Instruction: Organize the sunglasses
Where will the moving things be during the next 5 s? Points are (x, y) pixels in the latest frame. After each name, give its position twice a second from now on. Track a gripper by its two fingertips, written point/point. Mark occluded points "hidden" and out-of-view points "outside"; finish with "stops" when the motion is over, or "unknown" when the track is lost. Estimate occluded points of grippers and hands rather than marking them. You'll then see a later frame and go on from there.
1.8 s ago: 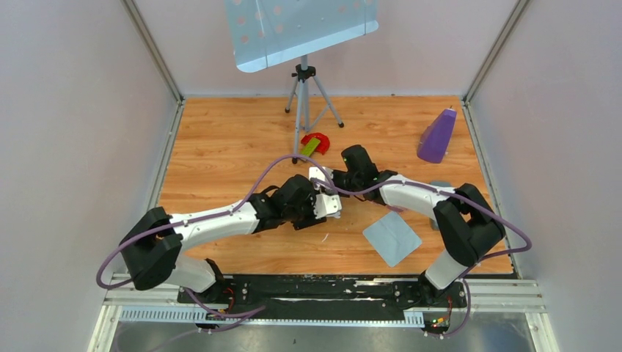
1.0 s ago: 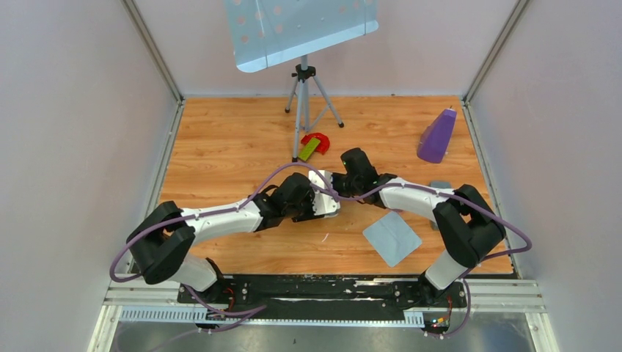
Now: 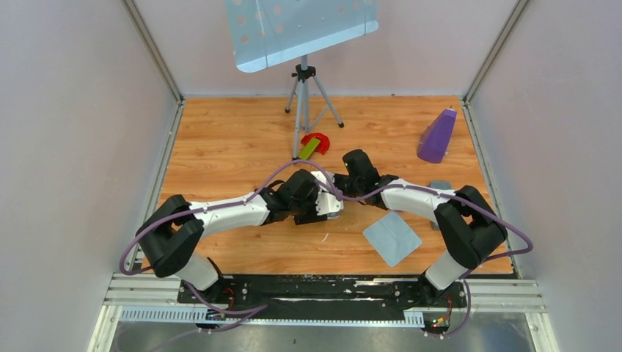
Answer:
robot's left gripper: (309, 199)/(311, 215) (296, 202)/(300, 221) (291, 204)/(298, 222) (277, 185)/(292, 203) (285, 181)/(301, 193) (282, 186)/(299, 199) (274, 186)/(289, 195) (293, 199)/(304, 206) (299, 202)/(305, 206) stops
robot's right gripper: (327, 191)/(327, 189) (313, 191)/(313, 189) (316, 189)/(316, 188) (319, 196)/(319, 195) (324, 195)/(324, 193) (320, 195)/(320, 194) (325, 196)/(324, 195) (326, 196)/(325, 195) (322, 194)/(322, 193) stops

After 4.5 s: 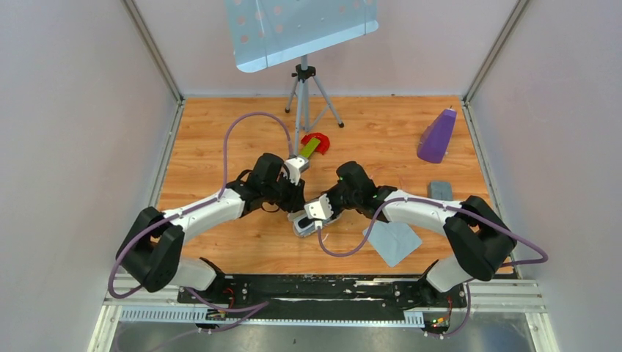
flag-patterned glasses case: (314, 219) (311, 219) (309, 219) (307, 219) (307, 219) (307, 219) (310, 219) (315, 223) (328, 225) (329, 225) (309, 213)
robot's left gripper: (303, 204)/(306, 206) (301, 199)/(304, 202) (302, 200)/(302, 200) (290, 190)/(300, 194) (288, 208)/(298, 210) (295, 210)/(303, 212) (308, 213)/(318, 217) (307, 191)/(325, 199) (310, 215)/(333, 225) (318, 219)/(341, 226) (298, 208)/(315, 216)
robot's right gripper: (321, 195)/(320, 194) (321, 192)/(319, 189) (328, 196)/(325, 186) (332, 205)/(335, 198) (323, 221)/(327, 220) (320, 222)/(322, 223) (316, 216)/(316, 217) (326, 212)/(328, 213) (355, 196)/(360, 191) (378, 193)/(389, 182) (393, 197)/(404, 188)

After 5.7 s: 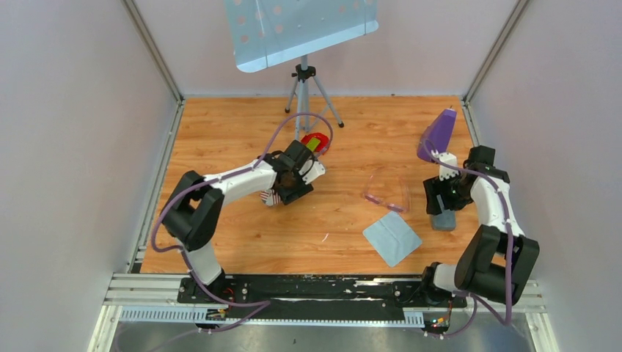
gray glasses case with green lining: (441, 206) (441, 206) (441, 206) (441, 206) (428, 198) (408, 186) (373, 192) (357, 191) (354, 193) (351, 194) (349, 191)
robot's left gripper: (281, 184)/(289, 199) (280, 174)/(293, 196) (271, 159)/(298, 175) (270, 189)/(298, 191) (268, 189)/(293, 190) (273, 190)/(298, 194) (302, 189)/(324, 200) (328, 183)/(343, 191) (340, 181)/(351, 189) (343, 185)/(345, 187) (339, 187)/(339, 187)
robot's right gripper: (428, 211)/(447, 205) (436, 206)/(456, 199) (434, 201)/(458, 197) (428, 202)/(451, 200) (433, 199)/(451, 195) (412, 181)/(422, 168) (367, 195)/(367, 182) (352, 187)/(353, 178) (351, 190)/(349, 183) (353, 192)/(352, 184) (355, 188)/(354, 183)

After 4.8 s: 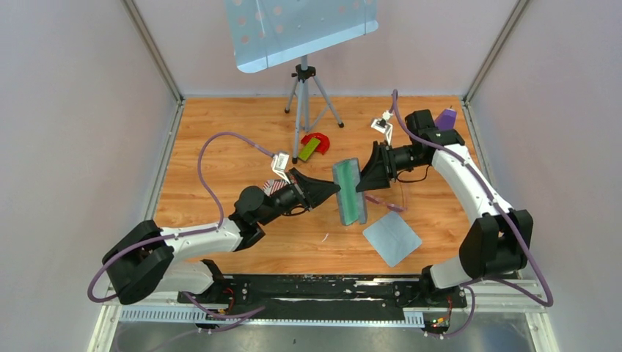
gray glasses case with green lining: (349, 192) (350, 191) (349, 193) (343, 200) (333, 221) (329, 240) (333, 249) (335, 249) (338, 249) (319, 239) (318, 225)
robot's left gripper: (339, 186)/(339, 186) (343, 181)/(344, 182) (336, 182)/(339, 183) (321, 190)/(330, 191) (292, 189)/(305, 206) (318, 212)/(317, 233) (323, 219)/(320, 233) (321, 228)/(319, 235) (319, 229)/(317, 235) (306, 227)/(306, 232) (300, 210)/(301, 215)
robot's right gripper: (356, 188)/(355, 182) (355, 189)/(356, 183) (355, 189)/(357, 182) (353, 194)/(352, 189) (338, 210)/(336, 209) (330, 234)/(327, 232) (331, 240)/(327, 238) (332, 244)/(328, 241) (333, 240)/(330, 237) (346, 206)/(343, 200) (380, 217)/(381, 203)

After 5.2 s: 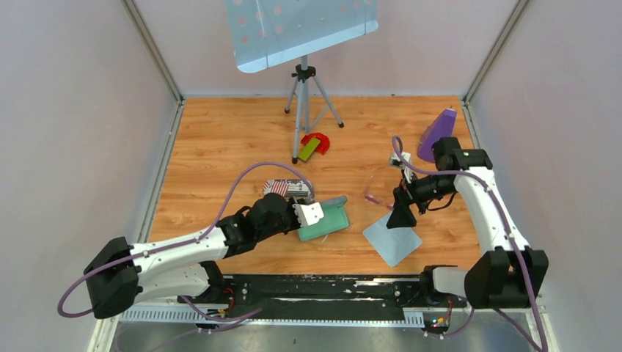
robot's left gripper: (303, 207)/(305, 211) (305, 205)/(308, 210) (306, 202)/(309, 209) (316, 212)/(319, 221) (322, 226)/(323, 235) (322, 235)/(323, 246) (331, 228)/(332, 243) (358, 208)/(366, 220) (339, 197)/(354, 209) (327, 185)/(346, 195) (301, 180)/(324, 188)
robot's right gripper: (387, 225)/(393, 207) (392, 223)/(402, 204) (393, 222)/(404, 203) (394, 221)/(405, 203) (394, 221)/(405, 203) (394, 220)/(405, 203) (400, 215)/(414, 200) (414, 222)/(422, 214) (391, 235)/(398, 217) stops

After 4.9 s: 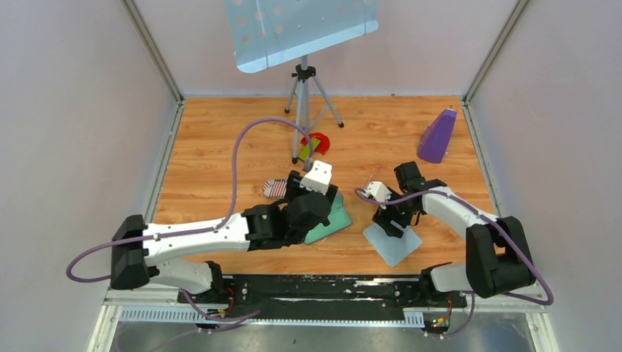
light blue cleaning cloth: (393, 238) (386, 242) (383, 243) (383, 242) (383, 241) (383, 241) (383, 242) (383, 243) (382, 242) (381, 239) (380, 237)
robot's left gripper: (304, 182)/(326, 190) (288, 172)/(314, 179) (286, 171)/(312, 178) (304, 174)/(326, 185) (364, 196)/(371, 204) (376, 212)/(380, 218) (372, 214)/(378, 221) (376, 213)/(380, 219) (380, 220)/(381, 221) (366, 214)/(366, 214) (366, 215)/(366, 215)
robot's right gripper: (388, 234)/(395, 216) (379, 239)/(382, 218) (374, 246)/(374, 226) (378, 227)/(382, 205) (411, 220)/(417, 211) (415, 225)/(421, 219) (415, 225)/(420, 219) (415, 226)/(420, 219) (415, 226)/(420, 220) (408, 229)/(412, 224) (401, 226)/(405, 220)

